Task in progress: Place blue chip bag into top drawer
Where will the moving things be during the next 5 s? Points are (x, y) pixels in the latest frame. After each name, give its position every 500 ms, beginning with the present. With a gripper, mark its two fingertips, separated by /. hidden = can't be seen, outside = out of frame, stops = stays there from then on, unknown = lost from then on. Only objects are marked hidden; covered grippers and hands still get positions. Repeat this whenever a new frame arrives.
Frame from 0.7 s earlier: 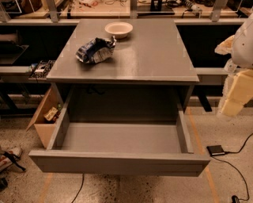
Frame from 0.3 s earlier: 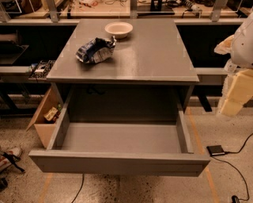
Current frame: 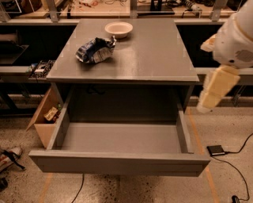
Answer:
blue chip bag: (96, 50) (96, 50) (96, 50) (96, 50) (96, 50) (96, 50) (96, 50) (96, 50) (96, 51) (96, 51) (104, 52)
robot gripper with yellow fingers: (202, 110)/(202, 48) (155, 91)/(167, 39) (128, 79)/(145, 35) (115, 73)/(133, 34) (109, 72)/(124, 35) (101, 70)/(109, 37) (95, 68)/(101, 39) (92, 65)/(97, 41) (93, 60)/(96, 45) (95, 55)/(97, 49) (105, 55)/(106, 51)

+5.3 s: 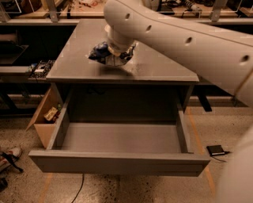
blue chip bag: (112, 54) (124, 52) (130, 55) (137, 75) (142, 93) (145, 102) (145, 105) (142, 102) (140, 101) (142, 107) (147, 124)
robot gripper with yellow fingers: (113, 56)/(115, 52) (125, 55)/(126, 51) (132, 57)/(134, 53) (139, 77)/(140, 73) (144, 94)/(145, 90) (147, 103)/(148, 99) (146, 106)/(147, 102) (143, 104)/(144, 100) (142, 103)/(143, 99) (140, 105)/(144, 97) (140, 108)/(147, 92)

